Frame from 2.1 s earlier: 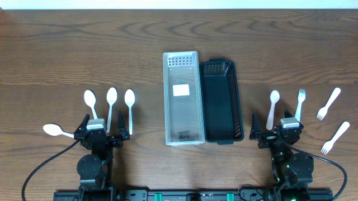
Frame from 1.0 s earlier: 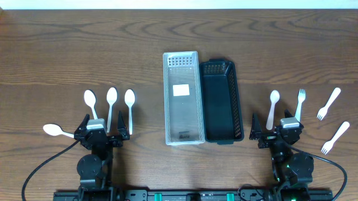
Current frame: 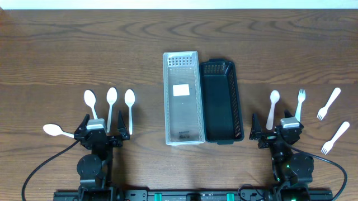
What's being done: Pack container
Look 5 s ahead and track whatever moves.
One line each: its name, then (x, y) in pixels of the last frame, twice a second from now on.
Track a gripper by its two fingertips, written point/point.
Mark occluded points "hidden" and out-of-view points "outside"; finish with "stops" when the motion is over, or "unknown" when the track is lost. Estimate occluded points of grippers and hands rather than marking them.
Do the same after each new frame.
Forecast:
white plastic spoon with wide handle: (272, 109) (272, 109) (272, 109) (272, 109) (272, 109) (272, 109) (272, 109) (272, 110) (263, 109) (246, 108) (229, 106)
robot's left gripper: (89, 115)/(119, 112) (91, 115)/(119, 110) (92, 101)/(120, 95) (93, 106)/(121, 100) stops
robot's right gripper: (255, 113)/(284, 111) (271, 103)/(301, 107) (280, 80)/(309, 88) (272, 90)/(295, 96) (272, 96)/(292, 102) (266, 93)/(287, 98) (264, 94)/(285, 99) (267, 95)/(279, 98) (272, 96)/(274, 97) (261, 65)/(266, 66) (215, 77)/(220, 77)

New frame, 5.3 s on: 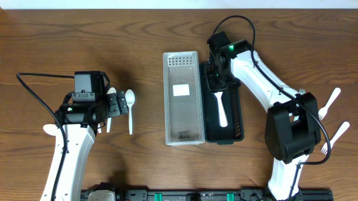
pale mint plastic fork: (299, 108) (299, 108) (299, 108) (299, 108) (299, 108) (296, 108) (295, 107) (288, 96) (249, 91) (222, 103) (218, 104)
robot's right gripper: (213, 90)/(222, 89) (219, 62)/(246, 63) (294, 65)/(321, 77) (287, 88)/(311, 98) (284, 94)/(308, 103) (290, 97)/(302, 101) (294, 97)/(299, 98) (289, 94)/(294, 96) (237, 70)/(242, 70) (214, 90)/(223, 90) (254, 47)/(274, 53)

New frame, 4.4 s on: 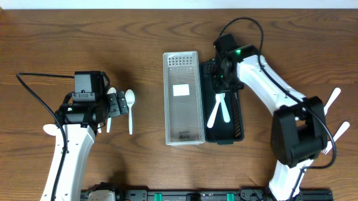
pale mint plastic fork: (223, 103) (219, 104) (218, 104) (218, 104) (218, 104) (218, 104) (218, 104) (218, 104) (218, 104) (221, 111) (222, 112)
white plastic fork: (329, 104) (329, 104) (329, 104) (329, 104) (329, 104) (328, 104) (324, 102) (293, 84) (232, 73) (225, 92) (227, 95)
robot's right gripper: (215, 90)/(223, 90) (228, 59)/(245, 61) (335, 68)/(357, 87) (328, 95)/(348, 111) (317, 97)/(334, 112) (321, 102)/(328, 108) (324, 105)/(325, 105) (301, 75)/(301, 75) (227, 77)/(227, 77) (210, 93)/(221, 92) (312, 73)/(327, 84)

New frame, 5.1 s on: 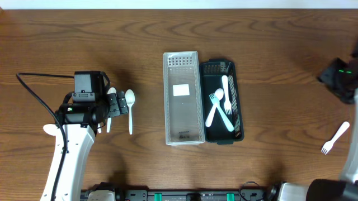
white plastic fork: (335, 138) (335, 138) (334, 137) (331, 134) (327, 131) (305, 93) (246, 73) (222, 93) (216, 102) stops
robot's left gripper: (93, 106)/(121, 100) (93, 106)/(121, 100) (93, 106)/(121, 100) (93, 106)/(121, 100) (93, 106)/(121, 100) (93, 106)/(121, 100) (93, 107)/(122, 101) (93, 107)/(122, 101) (93, 107)/(122, 101) (112, 109)/(140, 110) (116, 114)/(141, 112)
robot's right gripper: (328, 80)/(342, 92) (345, 120)/outside (328, 126)/(343, 145) (331, 133)/(336, 139) (329, 133)/(332, 136) (312, 89)/(314, 91) (239, 74)/(243, 74) (217, 93)/(222, 93) (215, 68)/(229, 66) (282, 46)/(305, 52) (274, 74)/(296, 80)

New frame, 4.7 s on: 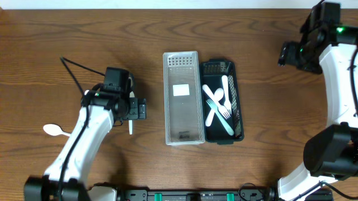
slim white plastic spoon: (130, 111) (130, 111) (130, 111) (129, 111) (135, 107) (167, 81) (186, 100) (177, 105) stops
robot's left gripper: (115, 109)/(141, 109) (116, 115)/(141, 113) (118, 110)/(140, 107) (129, 109)/(130, 109) (131, 105)/(131, 105) (172, 76)/(172, 76) (185, 96)/(191, 96) (125, 77)/(149, 76) (88, 91)/(110, 85) (102, 106)/(122, 103) (111, 107)/(120, 105)
robot's right gripper: (280, 61)/(303, 67) (274, 75)/(296, 80) stops

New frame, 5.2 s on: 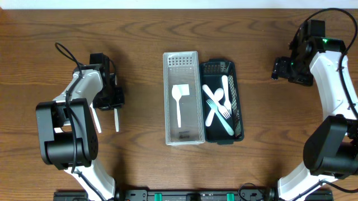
slim white plastic spoon: (116, 109) (117, 109) (155, 104) (185, 100) (187, 102) stops
slim white plastic spoon: (93, 111) (93, 111) (93, 111) (93, 111) (93, 111) (93, 111) (93, 111) (94, 111) (96, 111) (132, 106) (169, 101)
robot's left gripper: (113, 107)/(119, 106) (117, 108)/(118, 108) (167, 75)/(167, 75) (186, 94)/(188, 95) (130, 72)/(154, 73) (70, 97)/(92, 86) (83, 111)/(102, 103) (91, 111)/(101, 107) (96, 111)/(97, 111) (114, 87)/(115, 87) (183, 89)/(183, 89)

